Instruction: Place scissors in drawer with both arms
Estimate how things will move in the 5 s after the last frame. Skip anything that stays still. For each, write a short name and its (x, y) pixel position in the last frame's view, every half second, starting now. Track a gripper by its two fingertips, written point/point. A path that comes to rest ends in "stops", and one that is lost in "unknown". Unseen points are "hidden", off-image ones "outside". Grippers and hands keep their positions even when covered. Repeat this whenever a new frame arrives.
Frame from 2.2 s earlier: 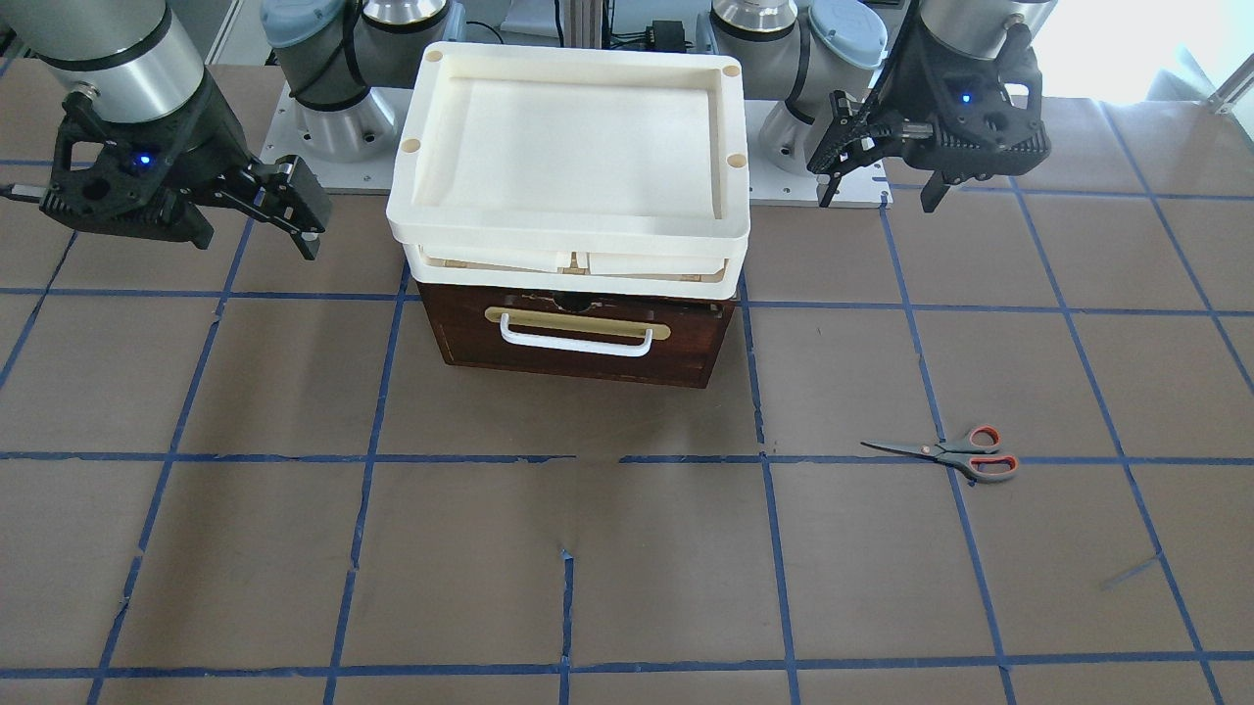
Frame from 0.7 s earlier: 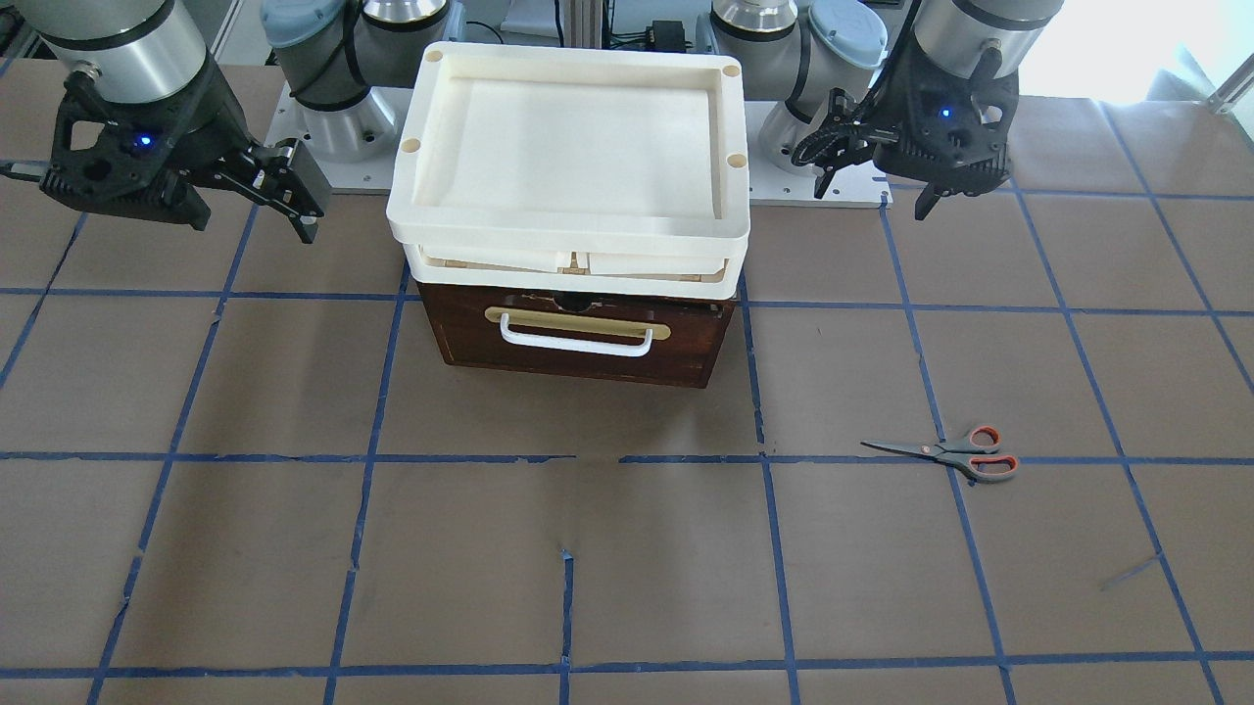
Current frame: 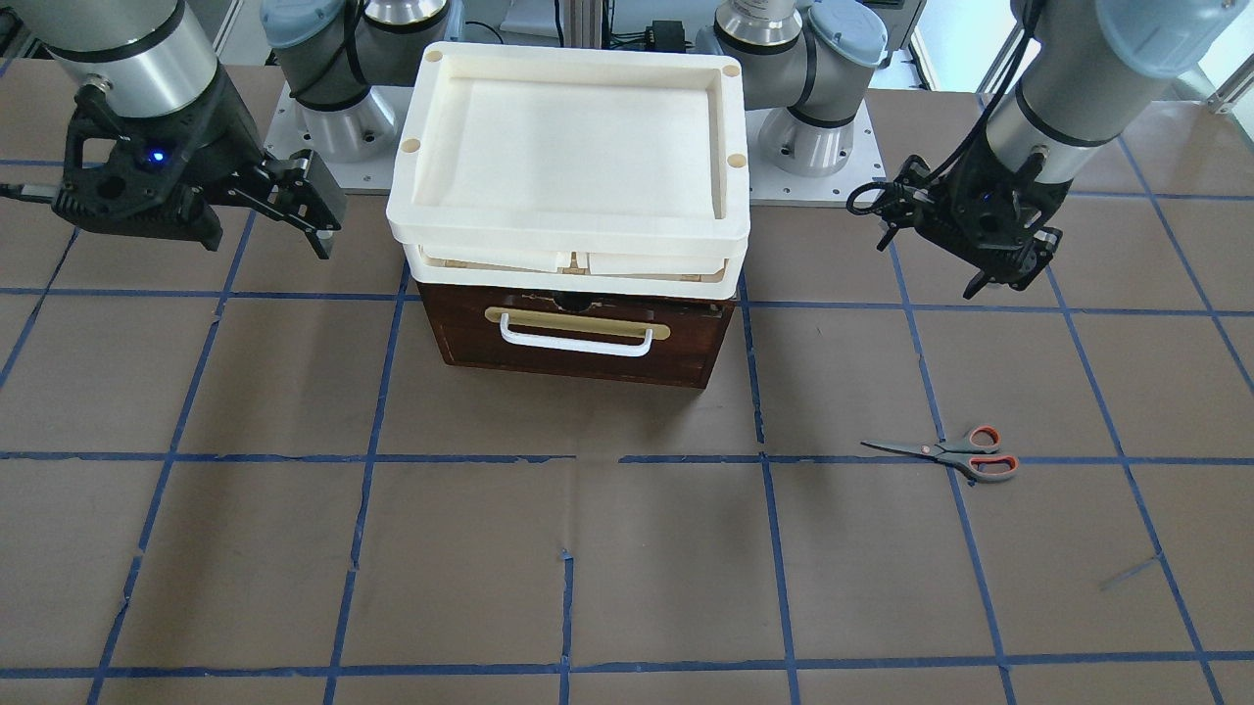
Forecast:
robot's left gripper: (961, 291)/(884, 247) (979, 377)/(921, 320) (978, 435)/(934, 374) (986, 466)/(953, 404) (958, 480)/(939, 418) (951, 482)/(937, 422) (946, 480)/(935, 428) (943, 472)/(936, 441) (947, 470)/(941, 448) (957, 475)/(951, 454) (959, 476)/(954, 455)
robot's right gripper: (326, 253)/(221, 245) (453, 339)/(352, 355) (502, 373)/(424, 426) (515, 365)/(453, 427) (529, 357)/(478, 424) (540, 348)/(500, 420) (542, 332)/(509, 404) stops

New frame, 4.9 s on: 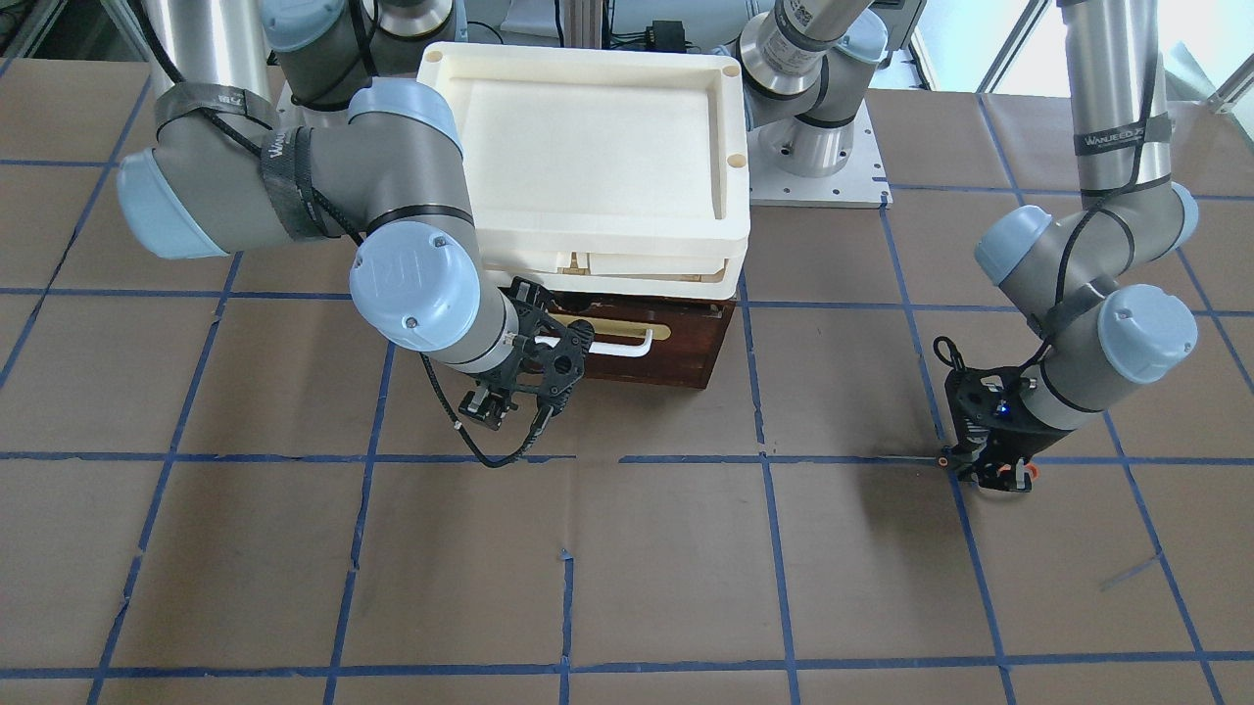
orange-handled scissors: (966, 462) (970, 462) (975, 462) (978, 460) (980, 458) (982, 453) (982, 447) (979, 444) (972, 441) (944, 429) (917, 417)
wooden drawer with white handle: (576, 325) (576, 325) (576, 325) (576, 325) (576, 325) (576, 327) (576, 331) (576, 337) (574, 346) (571, 359) (569, 371)
robot's left gripper: (959, 476)/(954, 454) (961, 477)/(956, 455) (969, 477)/(963, 455) (972, 478)/(966, 455) (977, 473)/(971, 451) (977, 467)/(971, 444) (976, 463)/(969, 439) (969, 459)/(962, 434) (966, 457)/(959, 433) (948, 445)/(941, 420) (916, 432)/(910, 406)
robot's right gripper: (540, 330)/(509, 402) (539, 328)/(508, 399) (539, 332)/(508, 403) (538, 336)/(508, 407) (538, 338)/(508, 409) (537, 339)/(508, 410) (532, 356)/(502, 427) (533, 377)/(502, 449) (532, 400)/(499, 474) (534, 428)/(499, 504) (532, 457)/(496, 535)

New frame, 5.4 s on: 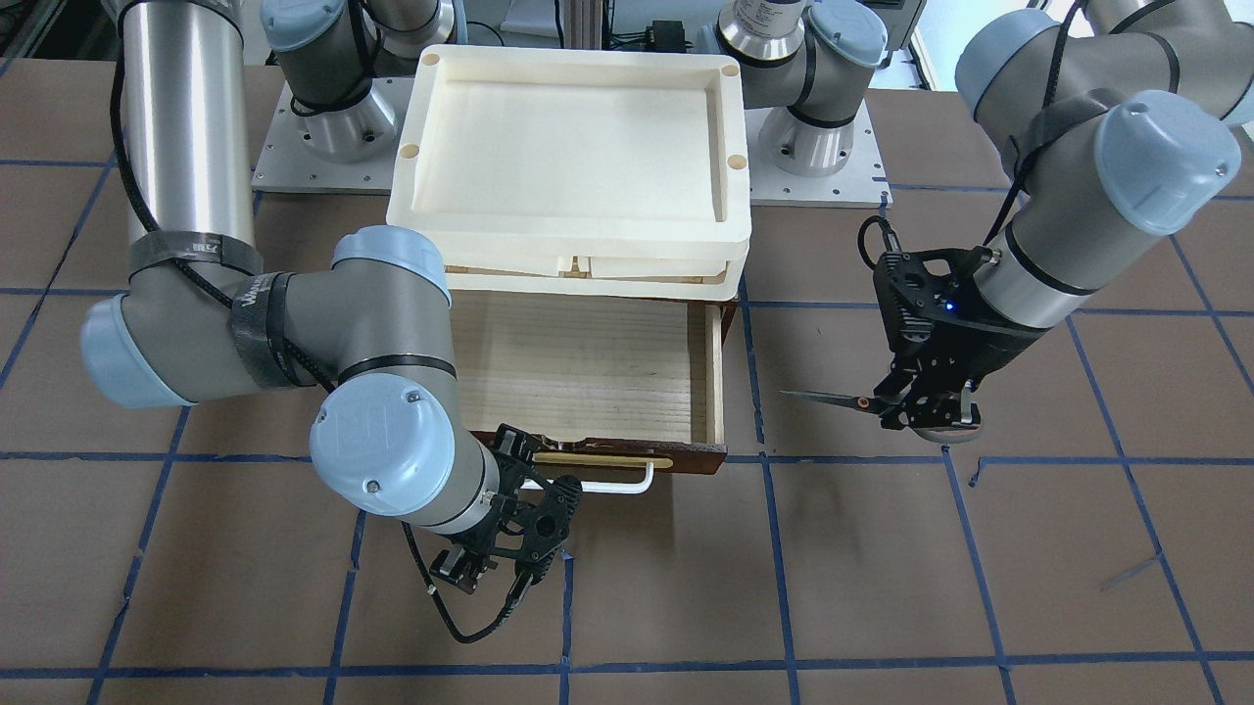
orange-handled scissors: (893, 407) (848, 400) (816, 394) (784, 387) (733, 382) (669, 385) (626, 387) (600, 384) (591, 385) stops
robot's left gripper: (886, 422)/(880, 395) (840, 413)/(834, 386) (822, 409)/(816, 382) (786, 401)/(780, 374) (731, 394)/(726, 367) (662, 399)/(659, 372) (611, 402)/(610, 376) (587, 394)/(588, 368) (583, 392)/(584, 367) (587, 403)/(587, 334) (648, 393)/(629, 316)
robot's right gripper: (527, 481)/(488, 560) (525, 499)/(485, 581) (524, 502)/(483, 585) (510, 497)/(464, 582) (421, 473)/(350, 561) (353, 338)/(258, 403) (309, 274)/(197, 303) (284, 260)/(169, 266) (298, 259)/(185, 267) stops

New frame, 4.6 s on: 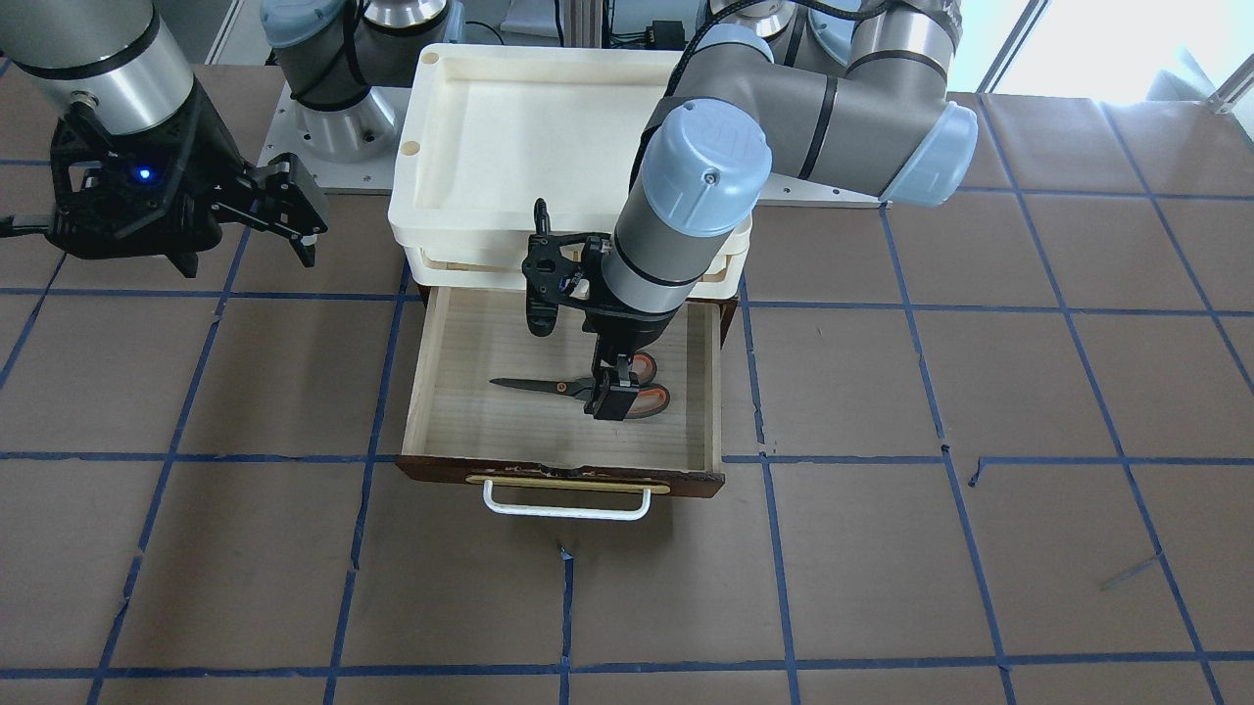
robot's left gripper: (592, 403)/(590, 328) (672, 390)/(648, 313) (830, 358)/(769, 288) (901, 291)/(816, 246) (920, 240)/(827, 229) (941, 219)/(849, 220) (920, 204)/(829, 204) (917, 199)/(826, 198) stops
robot's right gripper: (304, 259)/(193, 268) (300, 260)/(189, 267) (309, 297)/(196, 309) (332, 416)/(212, 446) (370, 528)/(262, 568) (395, 559)/(298, 598) (440, 532)/(352, 572) (447, 514)/(364, 556) (448, 489)/(367, 529) (449, 472)/(367, 510) (449, 444)/(368, 481)

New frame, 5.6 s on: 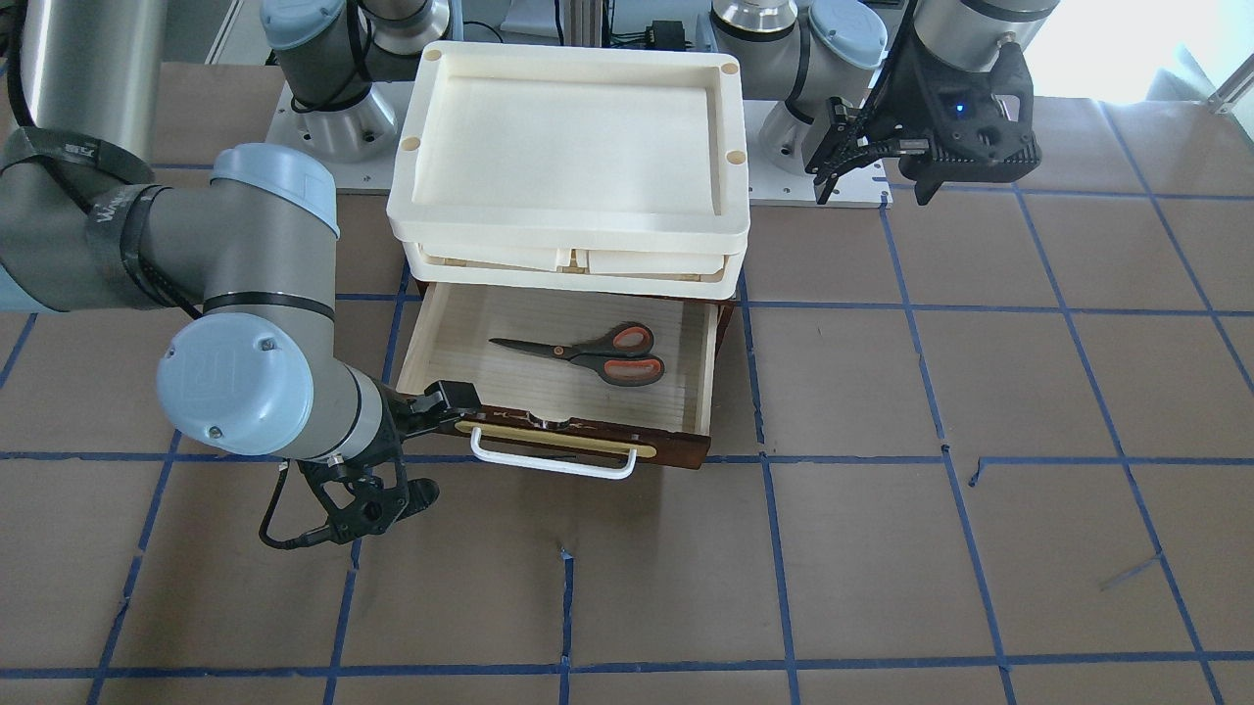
orange-handled scissors: (586, 352) (588, 339) (589, 325) (591, 315) (593, 304) (594, 295) (594, 288) stops
wooden drawer with white handle: (560, 374) (562, 365) (564, 356) (566, 348) (567, 342) (569, 337) stops
robot's right gripper: (449, 422)/(369, 455) (458, 404)/(379, 436) (477, 390)/(399, 422) (482, 376)/(404, 407) (483, 363)/(406, 394) (488, 351)/(412, 381) (493, 344)/(418, 372) (498, 333)/(423, 361) (498, 326)/(424, 353) (498, 327)/(424, 354) (497, 337)/(417, 367)

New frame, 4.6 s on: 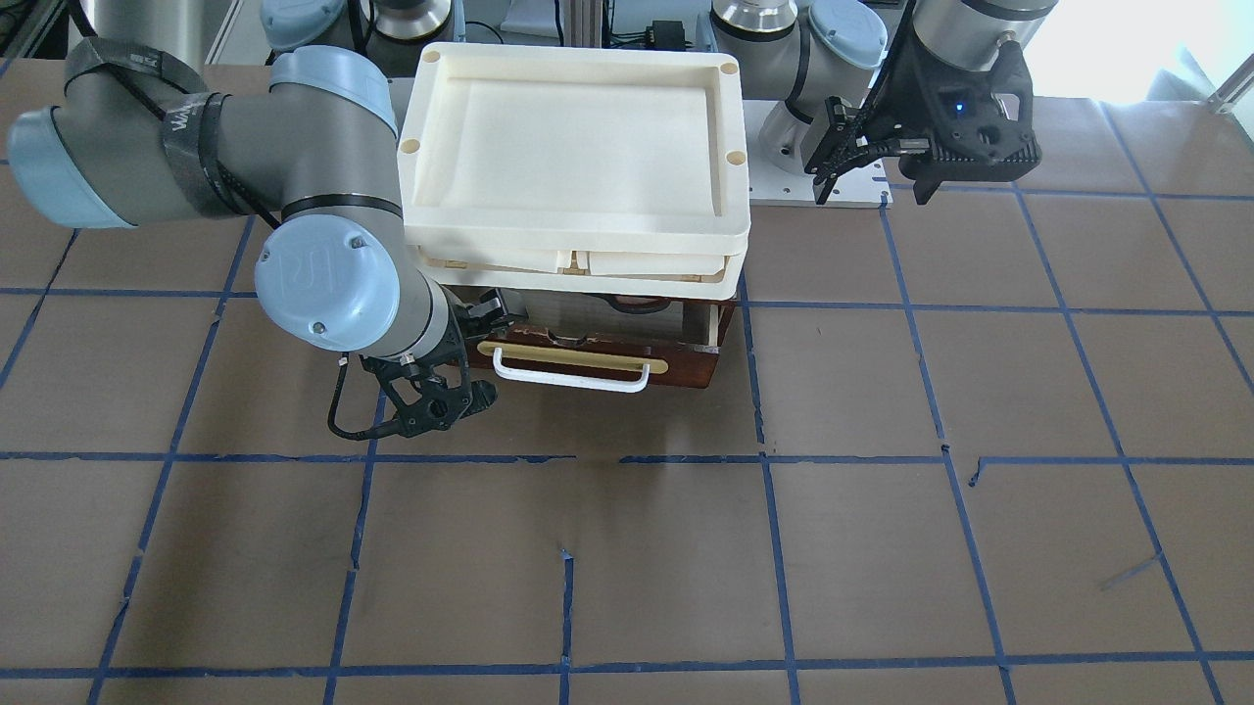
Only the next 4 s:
robot's right gripper: (498, 328)/(423, 356) (497, 339)/(417, 370) (498, 353)/(420, 383) (499, 362)/(422, 392) (497, 350)/(422, 378) (498, 334)/(423, 362) (498, 324)/(424, 351) (498, 318)/(424, 345) (493, 341)/(413, 371)

